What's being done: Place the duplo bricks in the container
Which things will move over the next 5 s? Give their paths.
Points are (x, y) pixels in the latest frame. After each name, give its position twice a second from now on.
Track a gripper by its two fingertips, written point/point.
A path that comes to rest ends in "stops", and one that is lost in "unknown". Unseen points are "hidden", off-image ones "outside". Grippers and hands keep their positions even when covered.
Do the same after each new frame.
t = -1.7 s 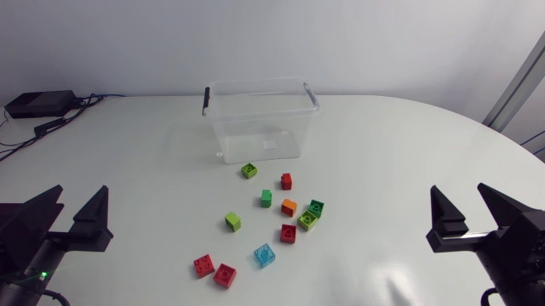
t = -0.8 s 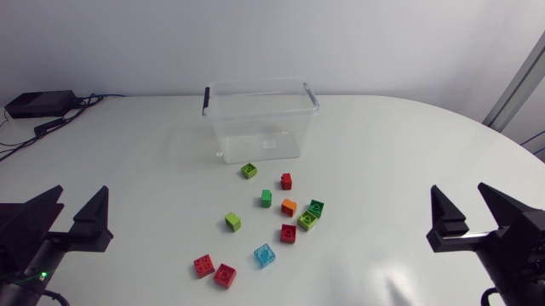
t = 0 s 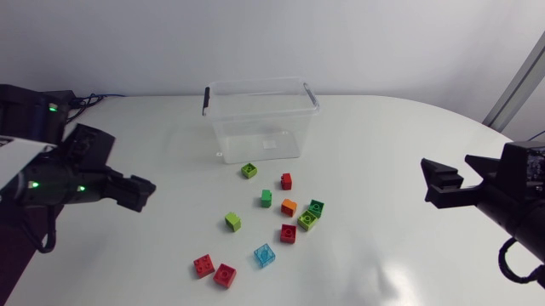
red duplo brick: (204, 266) (204, 266) (204, 266) (203, 261) (205, 196) (220, 120) (228, 96) (230, 133) (230, 147) stops
dark green duplo brick: (316, 208) (316, 208) (316, 208) (316, 208) (313, 208) (310, 206) hidden (316, 177) (307, 129) (295, 99) (286, 119)
robot's left gripper: (124, 182)/(157, 195) (174, 234)/(189, 265) (194, 256)/(202, 290) (205, 268)/(207, 282) (207, 202)/(211, 215) (220, 117)/(228, 127) (226, 97)/(234, 104) (226, 86)/(245, 102) (212, 134)/(234, 159) (215, 197)/(231, 227) (219, 213)/(234, 242)
robot's right gripper: (419, 162)/(466, 159) (395, 185)/(430, 187) (367, 208)/(398, 200) (332, 228)/(354, 207) (320, 220)/(338, 199) (310, 218)/(328, 196) (305, 212)/(320, 194) (316, 192)/(324, 184) (306, 140)/(316, 133) (295, 104)/(305, 99) (294, 94)/(304, 90)

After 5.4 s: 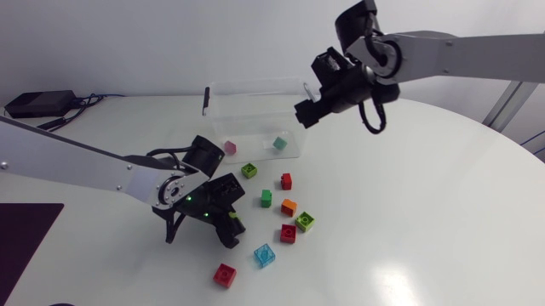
red duplo brick: (225, 275) (225, 275) (225, 275) (225, 275) (225, 275) (225, 275) (225, 270) (227, 242) (228, 214) (230, 188) (232, 172)
dark green duplo brick: (279, 144) (263, 151) stops
lime duplo brick: (233, 220) hidden hidden hidden (279, 135) stops
robot's left gripper: (232, 218)/(242, 238) (239, 199)/(245, 210) (231, 106)/(240, 115) (241, 92)/(250, 99) (214, 91)/(238, 109) (210, 170)/(225, 206) (217, 241)/(214, 288) (225, 270)/outside (227, 277)/(223, 292) (230, 159)/(231, 173) (240, 100)/(247, 109)
robot's right gripper: (298, 120)/(325, 107) (310, 208)/(336, 186) (304, 240)/(326, 217) (304, 230)/(316, 218) (315, 163)/(326, 156) (306, 118)/(317, 113) (309, 182)/(336, 167) (303, 217)/(329, 198) (300, 230)/(324, 210) (306, 226)/(315, 218) (303, 189)/(313, 181)

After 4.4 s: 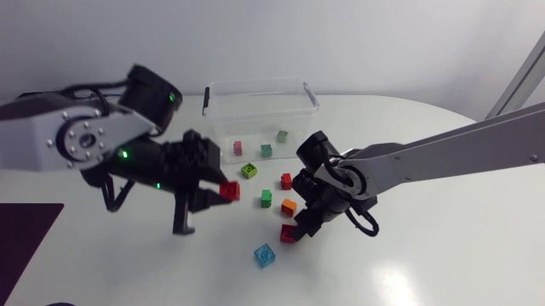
red duplo brick: (238, 148) (238, 150) (238, 152) (238, 154) (240, 155) (244, 157) hidden hidden hidden hidden (245, 156)
red duplo brick: (229, 191) (232, 175) (234, 158) (237, 142) (237, 143) (240, 145) hidden (242, 146) stops
robot's left gripper: (228, 197)/(228, 212) (243, 100)/(250, 110) (230, 93)/(244, 105) (210, 81)/(239, 107) (235, 174)/(250, 213) (252, 228)/(261, 266) (261, 228)/(273, 260) (253, 239)/(265, 272) (258, 234)/(270, 270) (254, 248)/(263, 287) (258, 253)/(264, 283)
robot's right gripper: (304, 227)/(314, 218) (306, 200)/(315, 192) (299, 129)/(310, 123) (290, 104)/(301, 99) (285, 102)/(303, 96) (314, 125)/(344, 114) (322, 170)/(352, 152) (323, 197)/(352, 175) (323, 209)/(351, 186) (323, 215)/(350, 191) (323, 215)/(350, 190)

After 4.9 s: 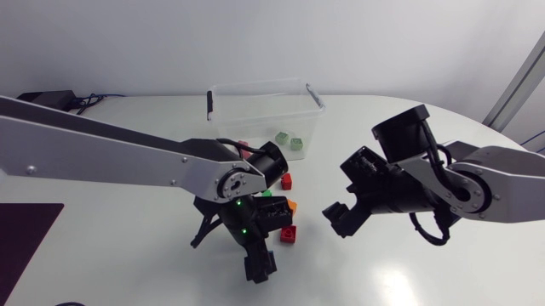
translucent blue duplo brick: hidden hidden hidden (249, 153) (264, 149) (278, 146) (287, 144) stops
red duplo brick: (288, 234) (288, 234) (288, 234) (290, 222) (294, 192) (299, 163) (298, 127) (292, 96) (292, 99) (293, 120) (293, 140)
robot's left gripper: (259, 248)/(266, 281) (262, 261)/(264, 274) (255, 216)/(259, 229) (224, 121)/(232, 129) (234, 97)/(242, 103) (234, 92)/(251, 102) (217, 83)/(245, 101) (228, 137)/(249, 161) (233, 165)/(254, 186) (229, 172)/(250, 191) (236, 172)/(257, 189)
robot's right gripper: (323, 216)/(349, 191) (320, 232)/(343, 203) (295, 255)/(313, 224) (280, 245)/(295, 216) (286, 246)/(292, 233) (297, 211)/(304, 201) (295, 125)/(305, 118) (293, 102)/(302, 98) (288, 100)/(301, 95) (284, 109)/(309, 99) (298, 113)/(325, 103)

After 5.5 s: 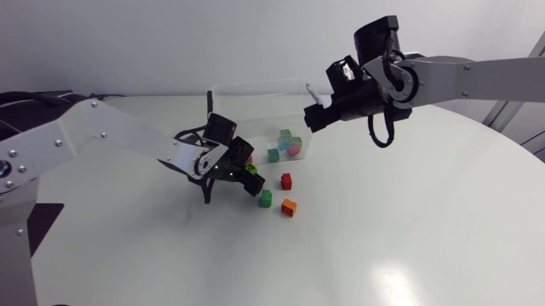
lime duplo brick: (250, 171) (254, 180) (241, 134) (242, 109) (243, 84) (262, 123) (274, 146) stops
red duplo brick: (286, 181) (286, 181) (286, 181) hidden hidden hidden hidden (283, 144) (285, 149) stops
robot's left gripper: (242, 173)/(262, 189) (249, 185)/(257, 192) (235, 142)/(244, 150) (230, 84)/(240, 89) (237, 91)/(250, 97) (227, 83)/(254, 98) (231, 132)/(255, 156) (251, 177)/(270, 204) (261, 183)/(279, 207) (250, 182)/(272, 203) (250, 189)/(275, 206)
robot's right gripper: (305, 121)/(332, 110) (299, 154)/(326, 140) (281, 191)/(305, 176) (279, 187)/(299, 176) (284, 186)/(291, 182) (307, 129)/(314, 127) (299, 98)/(307, 96) (284, 102)/(300, 98) (303, 115)/(332, 106) (323, 158)/(353, 146) (321, 171)/(350, 157)

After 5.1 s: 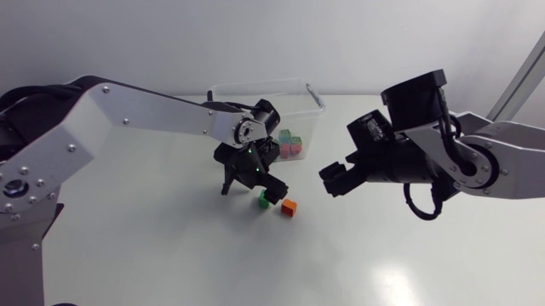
green duplo brick: (264, 200) (263, 200) (252, 156) (237, 97) (242, 99) (255, 139) (262, 141) stops
orange duplo brick: (289, 207) (289, 207) (289, 207) (289, 207) (295, 193) (299, 122) hidden (263, 133) stops
robot's left gripper: (251, 191)/(275, 208) (260, 196)/(269, 202) (251, 159)/(259, 164) (235, 90)/(244, 94) (239, 93)/(247, 97) (222, 102)/(248, 113) (186, 102)/(218, 115) (157, 102)/(194, 116) (126, 96)/(169, 111) (85, 99)/(134, 112) (57, 111)/(112, 123)
robot's right gripper: (319, 176)/(348, 161) (317, 195)/(343, 176) (292, 228)/(310, 204) (283, 217)/(295, 202) (296, 200)/(302, 193) (299, 129)/(307, 124) (287, 96)/(295, 92) (273, 107)/(293, 96) (320, 74)/(357, 59) (388, 93)/(437, 79) (442, 117)/(502, 105)

